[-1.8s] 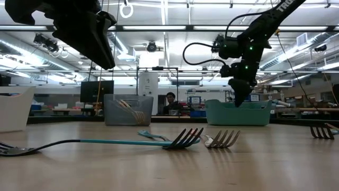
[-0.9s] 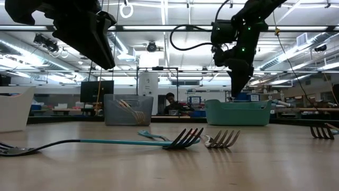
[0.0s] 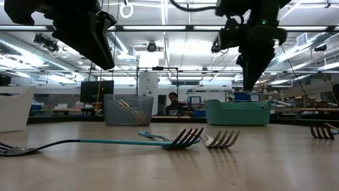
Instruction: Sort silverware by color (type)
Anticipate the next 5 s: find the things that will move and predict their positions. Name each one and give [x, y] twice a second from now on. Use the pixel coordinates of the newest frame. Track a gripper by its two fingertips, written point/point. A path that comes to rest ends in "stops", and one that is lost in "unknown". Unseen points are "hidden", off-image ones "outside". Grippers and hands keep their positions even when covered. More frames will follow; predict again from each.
teal-handled metal fork: [327, 133] [327, 133] [327, 133] [327, 133] [327, 134] [296, 122] [253, 105] [231, 103] [226, 89] [227, 94] hidden
robot's left gripper: [113, 68]/[110, 69] [113, 68]/[110, 69] [113, 68]/[110, 69] [113, 68]/[110, 69] [113, 68]/[109, 69] [113, 68]/[109, 69] [113, 68]/[109, 69] [123, 67]/[120, 69] [136, 73]/[134, 76] [138, 78]/[137, 81] [138, 79]/[137, 82]
robot's right gripper: [248, 88]/[246, 90] [286, 98]/[275, 100] [316, 119]/[301, 119] [337, 135]/[318, 132] [333, 139]/[324, 138] [299, 129]/[298, 128] [248, 104]/[248, 104] [228, 102]/[228, 102] [224, 88]/[224, 88] [225, 92]/[225, 92] [231, 105]/[231, 105]

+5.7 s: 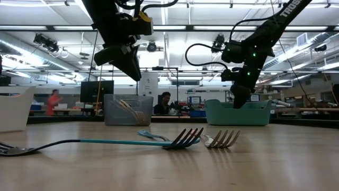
robot's right gripper: [233, 111]/[234, 110] [231, 107]/[232, 106] [233, 101]/[234, 101] [231, 86]/[233, 87] [243, 83]/[244, 84] [272, 83]/[272, 86] [317, 97]/[315, 99] outside outside outside outside

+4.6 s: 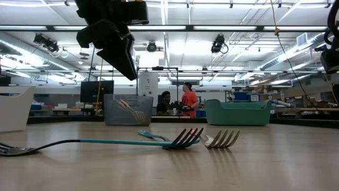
gold fork: hidden hidden hidden hidden hidden [326, 110] [305, 84] [271, 58] [235, 33] [220, 22] [210, 16]
robot's left gripper: [135, 79]/[134, 80] [135, 79]/[134, 80] [126, 82]/[124, 83] [124, 83]/[123, 84] [135, 71]/[133, 72] [144, 75]/[142, 76] [156, 68]/[154, 68] [171, 55]/[170, 53] [189, 39]/[192, 34] [192, 33]/[196, 29] [198, 28]/[198, 19]
robot's right gripper: outside outside outside outside outside outside [300, 88]/[299, 88] [258, 54]/[258, 54] [228, 28]/[229, 28] [214, 11]/[214, 12] outside

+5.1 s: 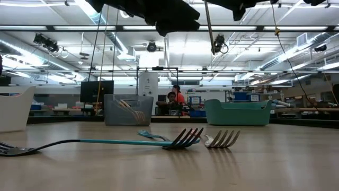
gold fork: [208, 15] [208, 13] [207, 11] [205, 8] [201, 6] [195, 13] [187, 23] [180, 33] [154, 60] [135, 81] [128, 94]
robot's left gripper: [199, 27]/[199, 17] [206, 7]/outside [198, 15]/[197, 2] [205, 14]/[205, 2] [206, 8]/[208, 0] [206, 8]/[206, 7] [200, 17]/[200, 16] [180, 48]/[180, 48] [150, 70]/[149, 72] [126, 81]/[124, 82] [121, 88]/[120, 89]
robot's right gripper: outside outside outside outside outside outside outside [207, 9]/[208, 16] [211, 24]/[211, 31] [205, 31]/[206, 38] [205, 28]/[206, 35]

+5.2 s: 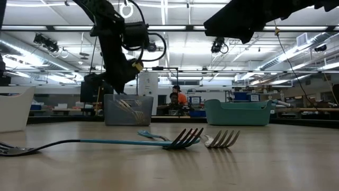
gold fork: [124, 99] [127, 108] [130, 110] stops
robot's left gripper: [121, 93]/[120, 94] [122, 101]/[120, 102] [129, 91]/[122, 94] [138, 75]/[134, 81] [154, 68]/[152, 72] [168, 61]/[167, 62] [180, 53]/[178, 53] [182, 68]/[179, 68] [180, 70]/[177, 70] stops
robot's right gripper: [205, 27]/[206, 34] [205, 26]/[205, 34] [205, 27]/[206, 34] [212, 43]/[212, 50] [247, 86]/[248, 93] [335, 115]/[336, 122] outside outside outside outside outside

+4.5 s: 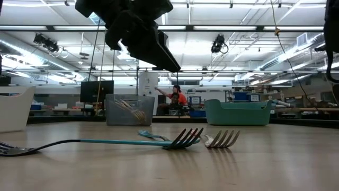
pink-handled utensil: hidden hidden hidden hidden hidden hidden hidden [334, 136] [330, 131] [321, 124] [311, 119]
robot's left gripper: [179, 70]/[177, 71] [179, 70]/[177, 71] [179, 70]/[177, 71] [179, 70]/[176, 71] [173, 73]/[170, 75] [167, 77]/[163, 78] [164, 79]/[160, 81] [160, 76]/[156, 78] [154, 78]/[149, 80] [162, 70]/[158, 69] [179, 57]/[178, 52]
robot's right gripper: outside outside outside outside outside outside outside outside outside outside [325, 127]/[325, 127]

